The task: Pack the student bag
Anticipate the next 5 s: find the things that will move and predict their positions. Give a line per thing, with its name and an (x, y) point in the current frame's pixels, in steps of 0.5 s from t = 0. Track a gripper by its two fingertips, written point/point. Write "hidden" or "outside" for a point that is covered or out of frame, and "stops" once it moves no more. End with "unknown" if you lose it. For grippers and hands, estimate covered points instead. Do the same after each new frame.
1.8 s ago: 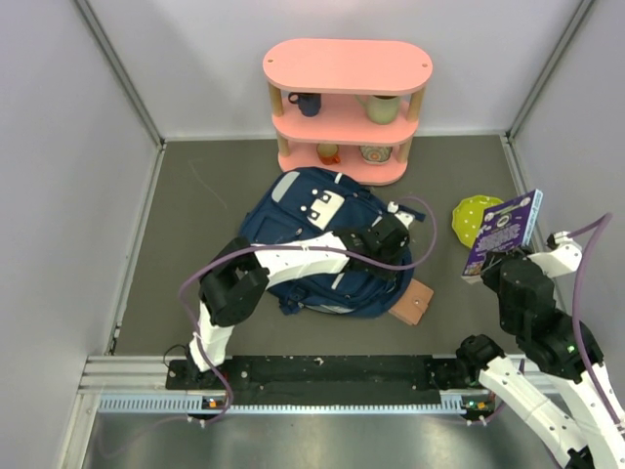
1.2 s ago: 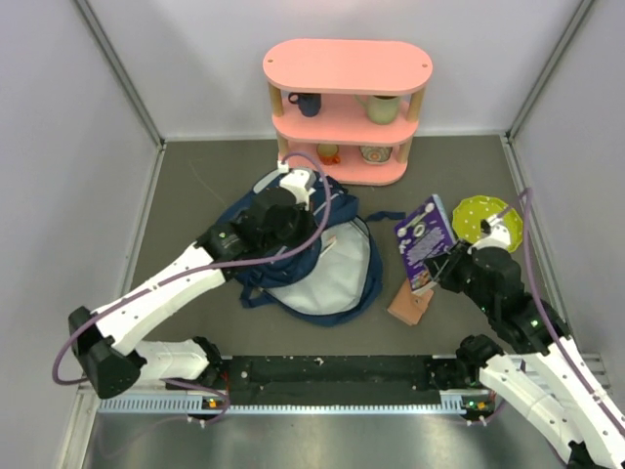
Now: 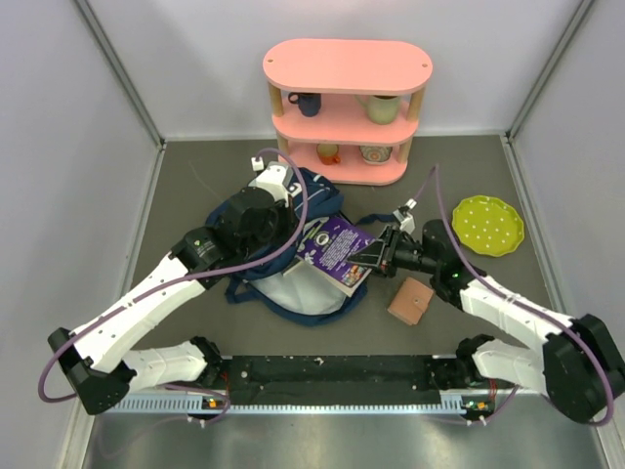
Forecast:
navy blue backpack: (290, 246) (290, 246) (290, 246) (290, 246) (290, 245) (289, 245) (287, 244) (286, 245) (288, 244) (293, 239) (299, 237)
purple book: (337, 253) (329, 249) (311, 244) (298, 239) (298, 239) (292, 236) hidden hidden hidden hidden hidden
robot's left gripper: (300, 222)/(300, 222) (301, 221)/(301, 221) (302, 222)/(302, 222) (303, 219)/(303, 219) (302, 221)/(302, 221) (305, 224)/(305, 224) (307, 230)/(307, 230) (284, 243)/(315, 247) (228, 267)/(259, 254) (225, 275)/(253, 261) (243, 290)/(267, 278)
robot's right gripper: (346, 260)/(347, 262) (332, 256)/(333, 258) (308, 247)/(310, 249) (287, 230)/(292, 236) (305, 241)/(316, 250) (303, 244)/(304, 245) (344, 259)/(355, 265) (375, 277)/(393, 284) (347, 297)/(366, 304) (365, 281)/(365, 281) (380, 266)/(394, 269)

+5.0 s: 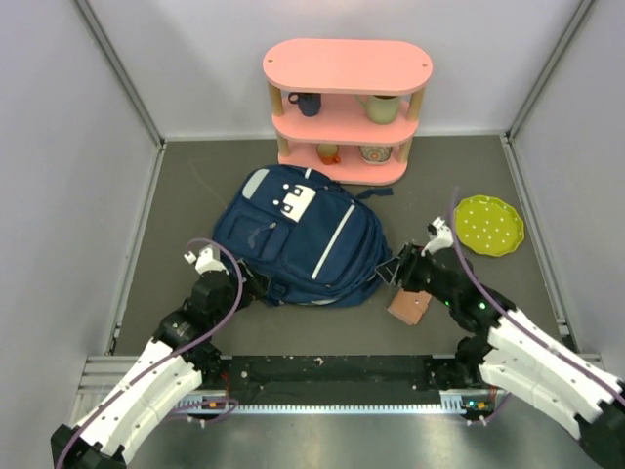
robot's left gripper: (243, 291)/(267, 279) (244, 297)/(264, 284) (256, 283)/(256, 283) (261, 279)/(261, 279) (263, 282)/(263, 282) (264, 280)/(264, 280) (264, 279)/(264, 279) (264, 280)/(264, 280) (261, 281)/(261, 281) (253, 283)/(253, 283) (241, 288)/(264, 276)
robot's right gripper: (378, 268)/(392, 270) (342, 316)/(357, 313) (290, 313)/(302, 310) (284, 313)/(296, 310) (277, 301)/(290, 299) (288, 299)/(302, 298) (289, 293)/(299, 292) (297, 293)/(297, 293) (325, 305)/(325, 305) (343, 309)/(343, 309) (339, 319)/(339, 319)

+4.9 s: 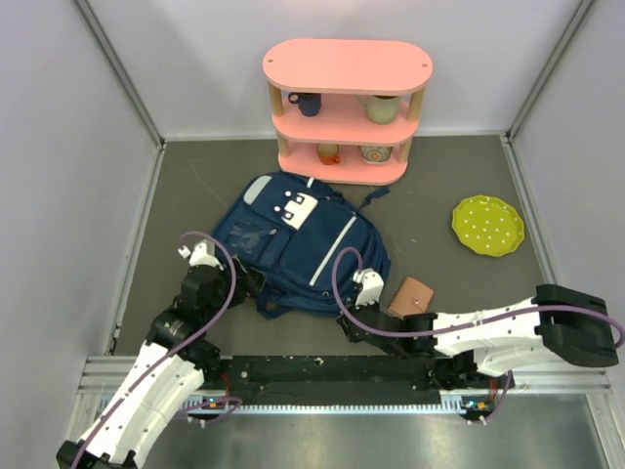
navy blue backpack: (301, 244) (300, 245) (300, 245) (294, 245) (288, 245) (285, 246) (286, 247) (287, 247) (288, 248) (284, 249) (280, 250)
robot's left gripper: (240, 287)/(264, 276) (244, 302)/(265, 287) (276, 316)/(300, 305) (299, 303)/(313, 293) (272, 289)/(272, 289) (240, 294)/(260, 280) (249, 304)/(270, 288) (273, 321)/(299, 308) (302, 311)/(330, 299) (307, 306)/(307, 306) (264, 309)/(264, 309)
robot's right gripper: (339, 318)/(339, 318) (340, 319)/(340, 319) (343, 318)/(343, 318) (345, 317)/(345, 317) (344, 314)/(344, 314) (348, 311)/(348, 311) (352, 311)/(352, 311) (355, 310)/(355, 310) (358, 309)/(358, 309) (356, 310)/(356, 310) (352, 301)/(352, 301)

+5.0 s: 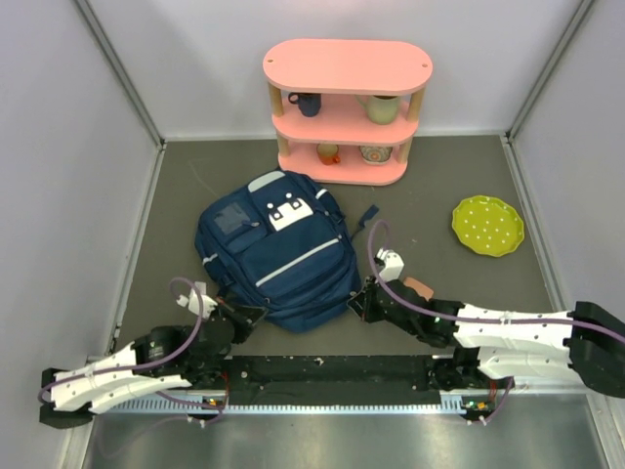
navy blue backpack: (279, 250) (280, 252) (281, 253) (281, 253) (283, 254) (287, 258) (284, 264) (277, 259) (276, 257) (288, 254) (314, 253)
robot's left gripper: (263, 309)/(263, 309) (245, 308)/(253, 301) (253, 298)/(284, 287) (305, 283)/(336, 298) (332, 294)/(354, 320) (344, 309)/(344, 309) (317, 324)/(317, 324) (275, 319)/(275, 319) (264, 318)/(264, 318) (288, 316)/(288, 316) (301, 312)/(301, 312)
robot's right gripper: (352, 300)/(352, 300) (361, 287)/(361, 287) (363, 289)/(363, 289) (363, 290)/(363, 290) (366, 292)/(366, 292) (370, 293)/(370, 293) (365, 290)/(365, 290) (351, 278)/(351, 278) (348, 268)/(348, 268) (372, 267)/(372, 267) (388, 276)/(388, 276)

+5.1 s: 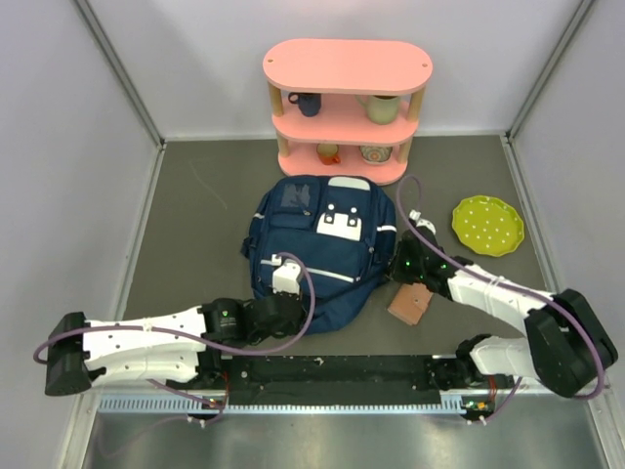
robot's left gripper: (304, 313)/(304, 313) (298, 313)/(316, 320) (285, 283)/(319, 289) (277, 287)/(309, 286) (276, 297)/(305, 295) (277, 298)/(307, 298) (276, 301)/(304, 303) (259, 306)/(289, 305) (253, 309)/(282, 307) (252, 314)/(281, 312) (254, 315)/(283, 312)
robot's right gripper: (388, 272)/(388, 272) (384, 264)/(406, 267) (394, 250)/(424, 250) (369, 267)/(391, 256) (358, 296)/(361, 295) (366, 297)/(374, 296) (373, 275)/(387, 263) (369, 288)/(375, 268) (362, 286)/(364, 269) (362, 282)/(363, 276) (363, 284)/(363, 284)

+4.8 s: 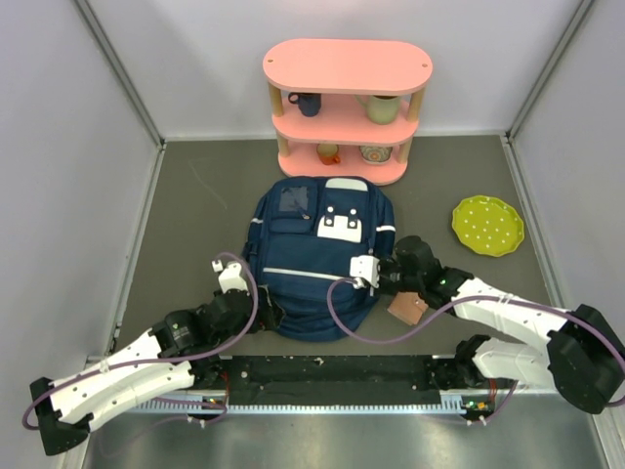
robot's left gripper: (252, 315)/(282, 312) (262, 316)/(282, 314) (273, 318)/(281, 317) (269, 315)/(278, 314) (269, 315)/(278, 314) (269, 314)/(277, 313) (259, 301)/(265, 300) (237, 277)/(266, 270) (304, 292)/(329, 294) (329, 314)/(346, 312) (325, 299)/(343, 293)
robot's right gripper: (362, 280)/(362, 280) (362, 291)/(362, 291) (355, 304)/(356, 299) (358, 289)/(363, 278) (359, 289)/(361, 284) (356, 289)/(356, 289) (341, 307)/(342, 304) (345, 273)/(371, 251) (375, 248)/(406, 253) (374, 244)/(403, 251) (372, 246)/(401, 253)

